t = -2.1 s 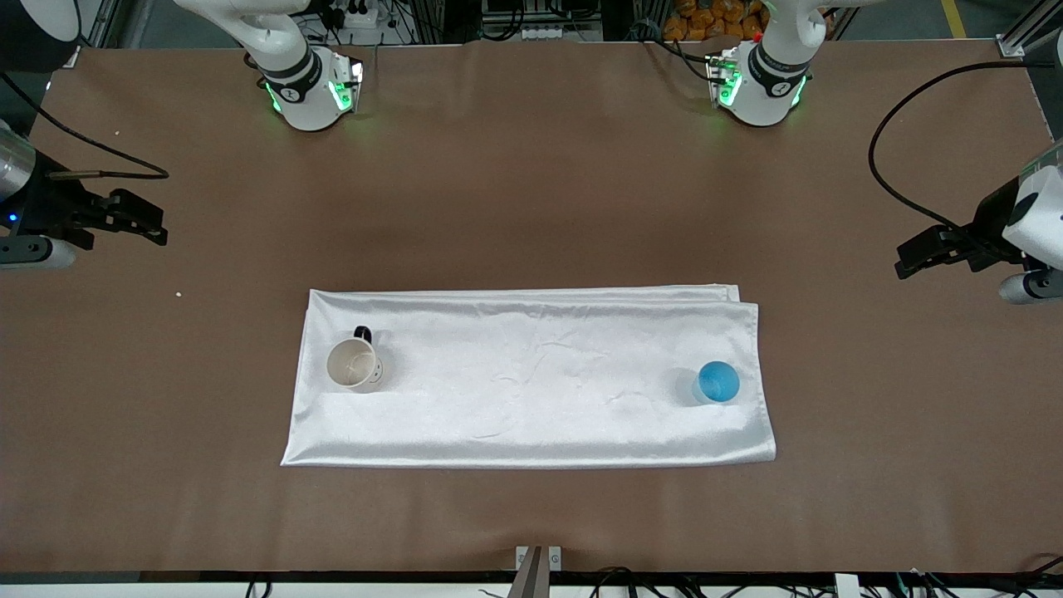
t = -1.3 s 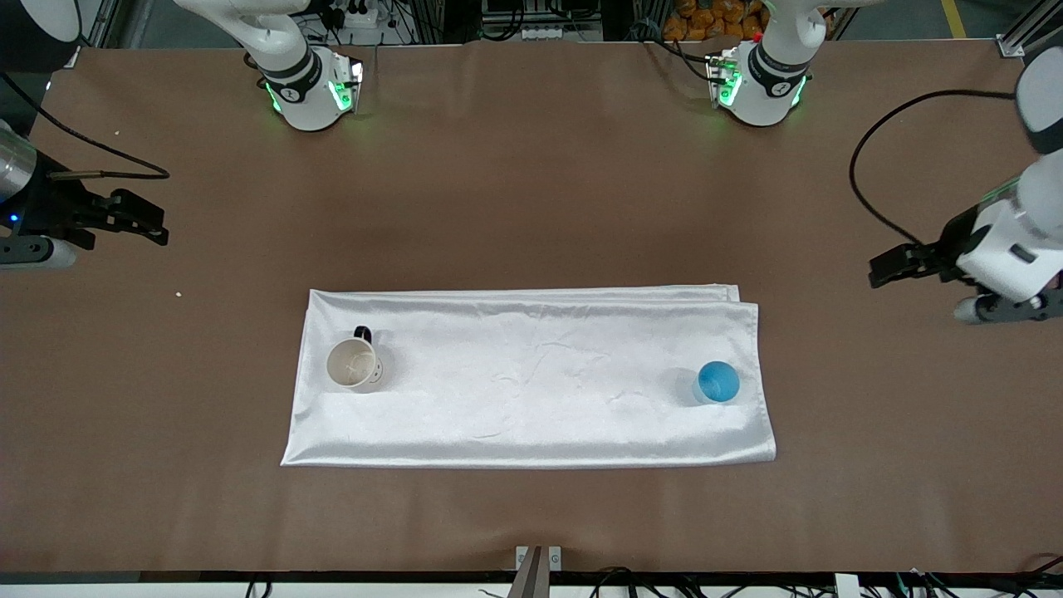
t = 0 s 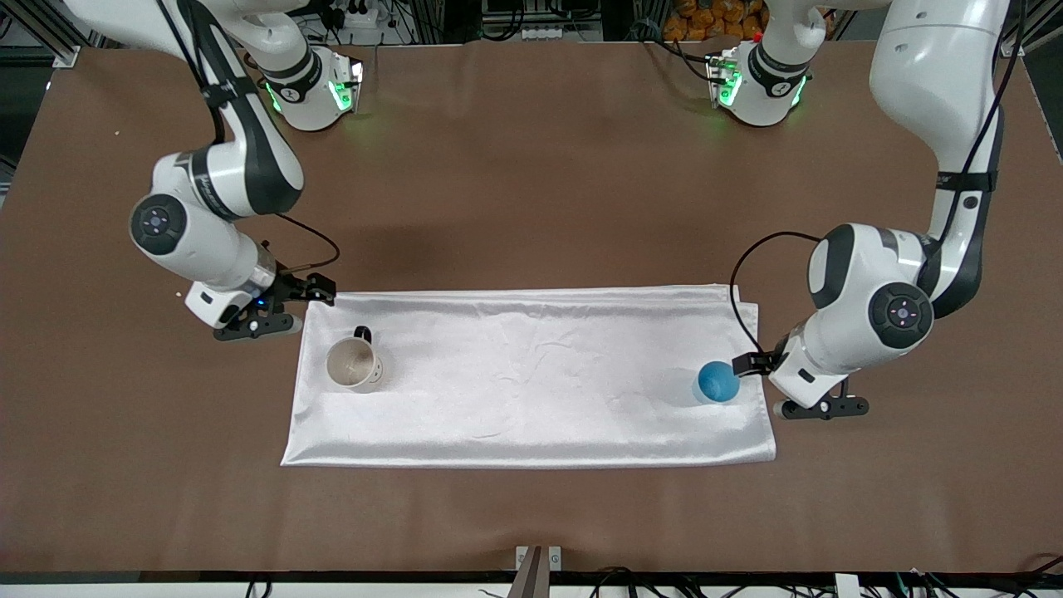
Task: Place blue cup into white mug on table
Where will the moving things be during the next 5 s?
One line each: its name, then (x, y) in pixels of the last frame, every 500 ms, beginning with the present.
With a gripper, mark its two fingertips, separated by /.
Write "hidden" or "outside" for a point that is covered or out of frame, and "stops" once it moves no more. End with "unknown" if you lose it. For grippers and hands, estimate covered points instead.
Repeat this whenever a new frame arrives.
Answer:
white mug with black handle: (354, 362) (354, 362) (354, 365) (356, 377) (361, 381) (394, 357) (465, 302) (497, 245) (505, 227) (510, 220) (514, 213)
blue cup: (716, 382) (716, 382) (716, 382) (716, 382) (719, 382) (719, 380) (715, 376) (696, 355) (678, 331) (661, 307) (645, 284)
robot's left gripper: (741, 372)/(790, 369) (728, 379)/(775, 376) (724, 380)/(767, 378) (722, 380)/(756, 378) (730, 380)/(746, 379) (736, 383)/(738, 383) (733, 384)/(735, 384) (715, 355)/(717, 355) (704, 330)/(706, 330) (691, 302)/(693, 301) (668, 285)/(670, 284)
robot's right gripper: (283, 309)/(329, 301) (329, 329)/(372, 323) (333, 348)/(376, 343) (345, 355)/(370, 352) (354, 356)/(363, 355) (386, 332)/(395, 331) (459, 277)/(468, 277) (496, 213)/(505, 213) (511, 182)/(520, 182) (514, 186)/(522, 186) (504, 182)/(537, 184)

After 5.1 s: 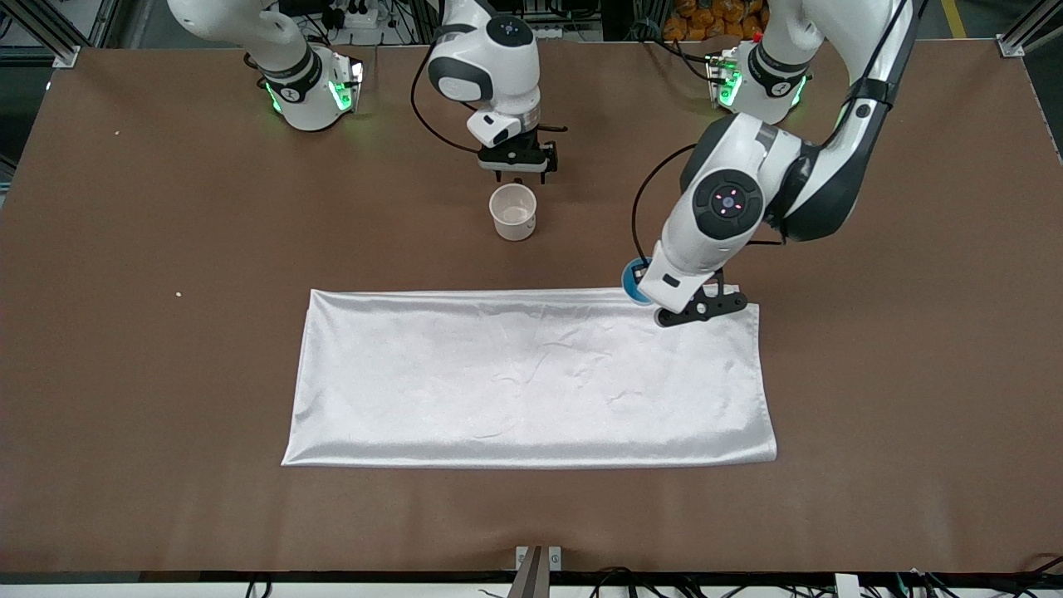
blue cup: (641, 279) (634, 271) (628, 267) (581, 237) (534, 205) (515, 197) (515, 204) stops
robot's left gripper: (662, 279)/(664, 279) (656, 271)/(658, 271) (647, 266)/(650, 265) (587, 223)/(589, 223) (544, 178)/(546, 177) (520, 183)/(522, 182) (518, 186)/(520, 185) (496, 203)/(527, 193) (535, 259)/(588, 245) (665, 306)/(723, 291) (784, 325)/(850, 321)
robot's right gripper: (502, 179)/(540, 180) (498, 171)/(542, 174) (408, 258)/(457, 256) (309, 301)/(359, 297) (274, 304)/(326, 303) (246, 276)/(304, 272) (200, 251)/(262, 241) (152, 246)/(218, 236) (132, 252)/(199, 243) (128, 253)/(194, 244) (107, 237)/(176, 229)

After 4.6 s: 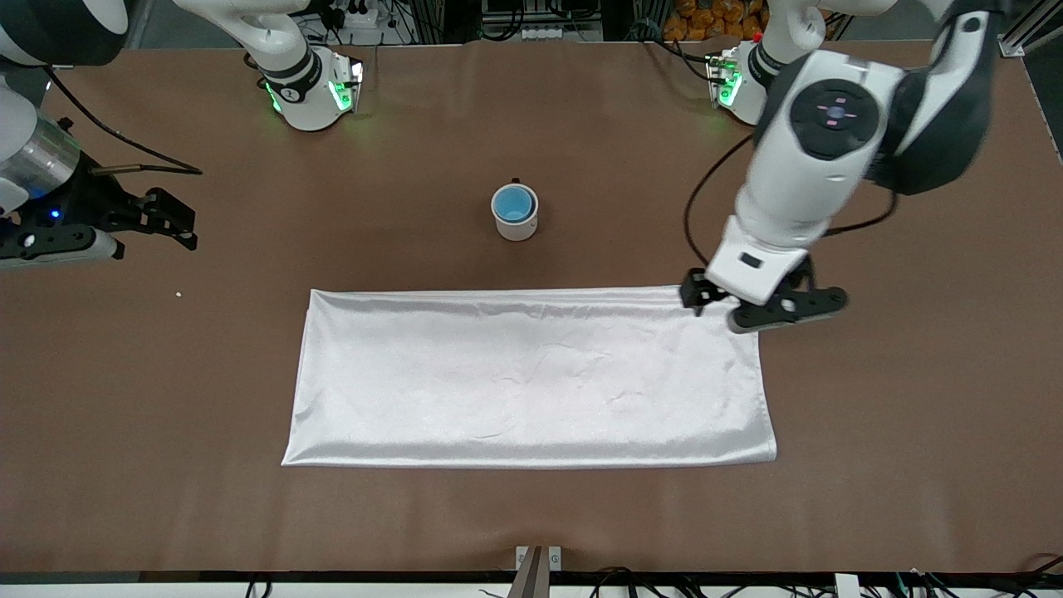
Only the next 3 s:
robot's left gripper: (697, 311)/(758, 300) (804, 326)/(871, 325) (880, 296)/(952, 295) (879, 290)/(946, 288) (875, 287)/(940, 285) (886, 285)/(954, 283) (899, 275)/(969, 272)
robot's right gripper: (125, 252)/(192, 244) (104, 237)/(174, 228) (99, 237)/(169, 229) (87, 238)/(156, 232) stops

